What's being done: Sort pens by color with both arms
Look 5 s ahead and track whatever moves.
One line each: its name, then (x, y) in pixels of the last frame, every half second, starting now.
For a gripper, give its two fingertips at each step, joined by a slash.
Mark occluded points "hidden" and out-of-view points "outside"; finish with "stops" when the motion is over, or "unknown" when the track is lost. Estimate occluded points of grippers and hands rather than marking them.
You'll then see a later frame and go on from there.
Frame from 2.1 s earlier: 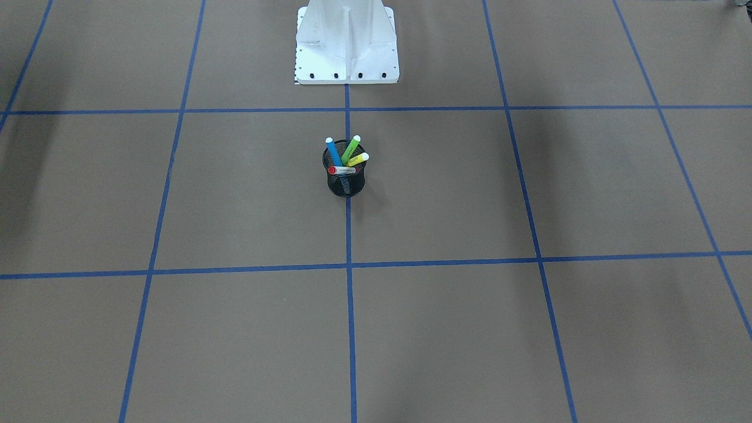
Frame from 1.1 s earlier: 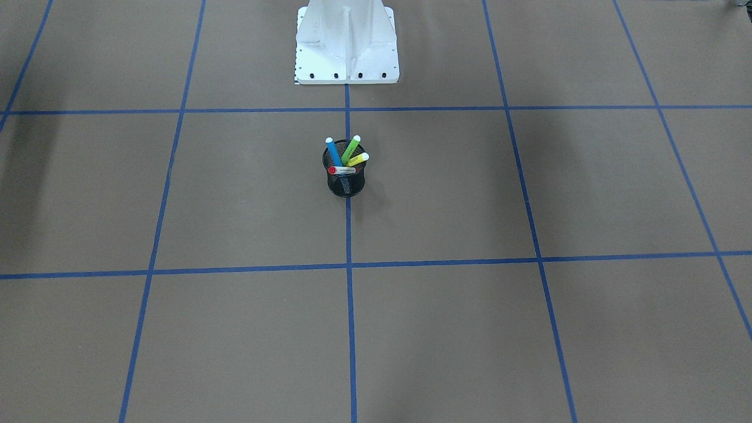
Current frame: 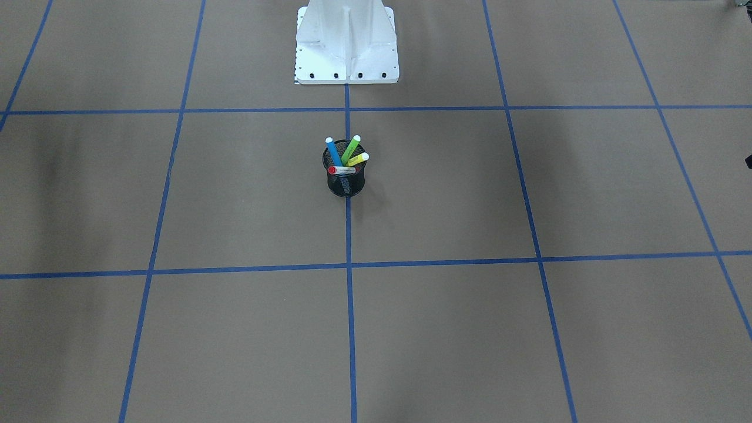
robot's left gripper: outside/(751, 165) (750, 186)/(702, 172) (706, 189)/(660, 182) (652, 191)/(608, 187) (644, 191)/(600, 187) stops
robot's right gripper: outside (82, 169)/(35, 178) (191, 152)/(149, 154) (270, 141)/(229, 137) (320, 130)/(281, 124) (334, 131)/(305, 127) (347, 143)/(320, 141) (339, 148)/(318, 146) (338, 147)/(321, 146) stops

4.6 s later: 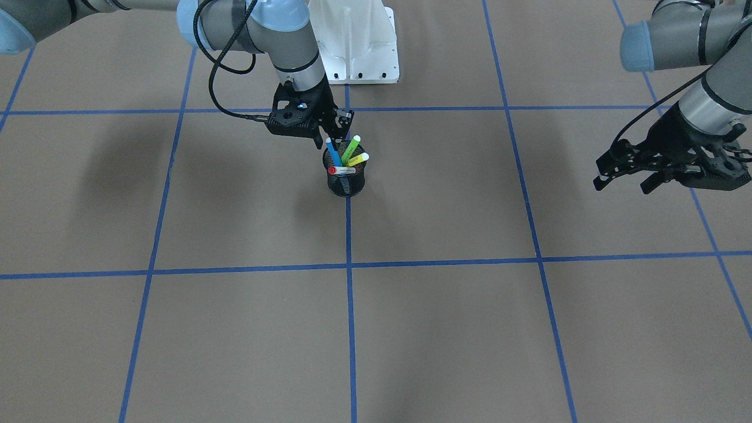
blue pen: (338, 165) (338, 163) (335, 156) (324, 135) (303, 150) (281, 198) (269, 255) (257, 313) (251, 338) stops
robot's left gripper: (642, 190)/(598, 187) (642, 190)/(598, 186) (642, 190)/(598, 186) (642, 190)/(598, 186) (642, 190)/(598, 186) (641, 190)/(597, 186) (641, 189)/(597, 185) (641, 189)/(597, 185) (640, 190)/(596, 186) (639, 190)/(595, 186) (616, 189)/(572, 186)
robot's right gripper: (336, 148)/(321, 147) (337, 147)/(325, 146) (333, 138)/(325, 138) (322, 109)/(314, 109) (301, 109)/(292, 108) (278, 174)/(268, 172) (275, 241)/(265, 239) (259, 297)/(249, 296) (255, 313)/(244, 312) (275, 310)/(232, 306) (273, 306)/(227, 303)

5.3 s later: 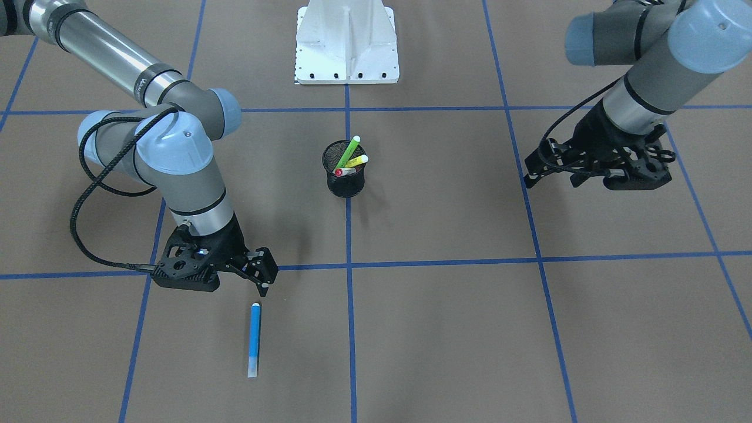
robot's left gripper: (573, 184)/(529, 184) (484, 156)/(439, 162) (423, 142)/(377, 152) (369, 160)/(324, 174) (359, 166)/(320, 179) (353, 172)/(330, 179) (353, 173)/(333, 179) (349, 174)/(336, 178) (342, 170)/(334, 173) (337, 151)/(328, 153) (341, 130)/(331, 132)
robot's right gripper: (263, 294)/(215, 290) (239, 271)/(192, 268) (207, 258)/(160, 259) stops

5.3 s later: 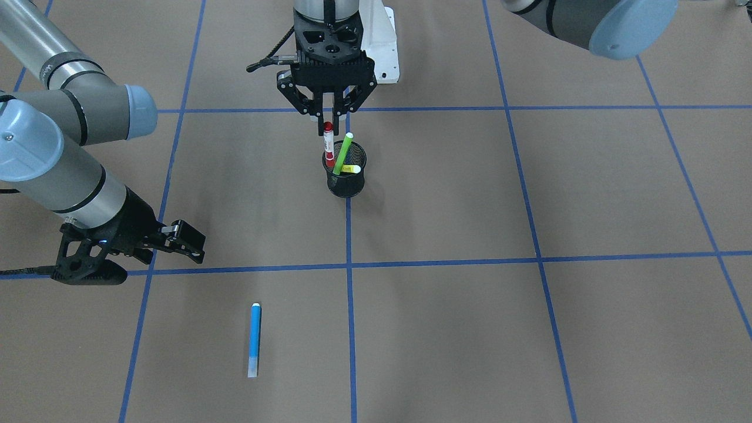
red and white marker: (329, 145) (306, 207) (297, 279) (297, 329) (295, 343) (294, 356) (295, 355) (297, 343) (298, 334) stops
robot's left gripper: (334, 134)/(323, 134) (316, 180)/(305, 179) (312, 260)/(301, 259) (311, 326)/(300, 326) (317, 353)/(306, 355) (310, 349)/(300, 351) (298, 338)/(288, 339) (302, 335)/(280, 337) (309, 323)/(255, 326) (297, 311)/(239, 309) (334, 272)/(277, 267)
robot's right gripper: (200, 258)/(152, 260) (188, 260)/(140, 262) (161, 260)/(113, 264) (141, 257)/(92, 262) (138, 257)/(90, 261) (139, 257)/(91, 261) (139, 258)/(92, 262) (141, 258)/(93, 262) (144, 258)/(96, 262) (147, 257)/(100, 261) (150, 255)/(102, 260)

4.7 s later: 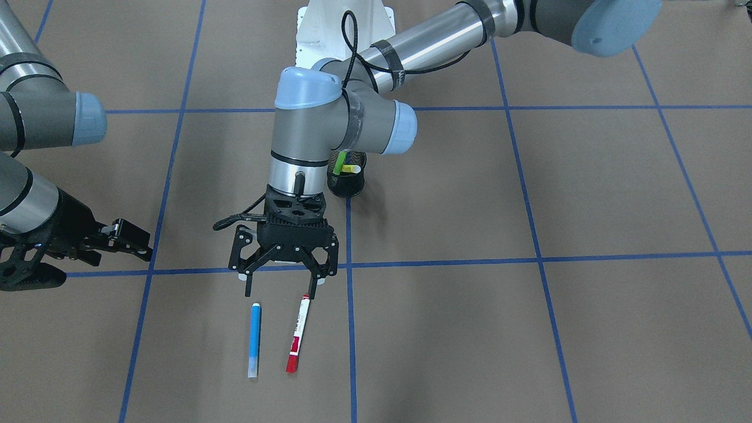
robot's left gripper: (308, 298)/(250, 295) (364, 245)/(309, 238) (430, 181)/(379, 172) (483, 175)/(434, 161) (499, 177)/(450, 162) (513, 182)/(464, 167) (526, 191)/(477, 176) stops
robot's right gripper: (149, 256)/(101, 261) (153, 251)/(105, 256) (201, 229)/(155, 231) (285, 177)/(237, 172) (348, 152)/(301, 142) (384, 155)/(344, 142) (370, 155)/(347, 147) (359, 148)/(338, 141) (356, 145)/(337, 139) (355, 142)/(339, 138) (351, 139)/(344, 137)

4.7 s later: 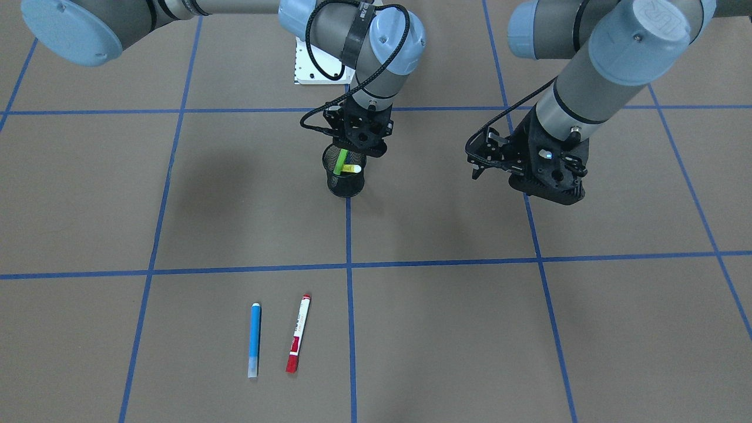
green pen: (342, 157) (338, 154) (335, 151) (332, 158) (335, 230) (339, 302) (339, 326) (338, 341) stops
robot's left gripper: (526, 191)/(477, 175) (526, 191)/(477, 175) (525, 191)/(476, 175) (524, 190)/(476, 175) (524, 189)/(475, 174) (523, 189)/(474, 173) (522, 188)/(473, 173) (522, 189)/(473, 173) (522, 189)/(473, 173) (517, 185)/(467, 173) (476, 170)/(427, 167)
robot's right gripper: (353, 141)/(343, 138) (352, 136)/(344, 134) (345, 123)/(337, 121) (339, 123)/(330, 122) (353, 187)/(343, 186) (350, 270)/(340, 269) (340, 308)/(331, 308) (345, 314)/(335, 314) (366, 308)/(330, 308) (365, 300)/(316, 301) (320, 276)/(268, 277)

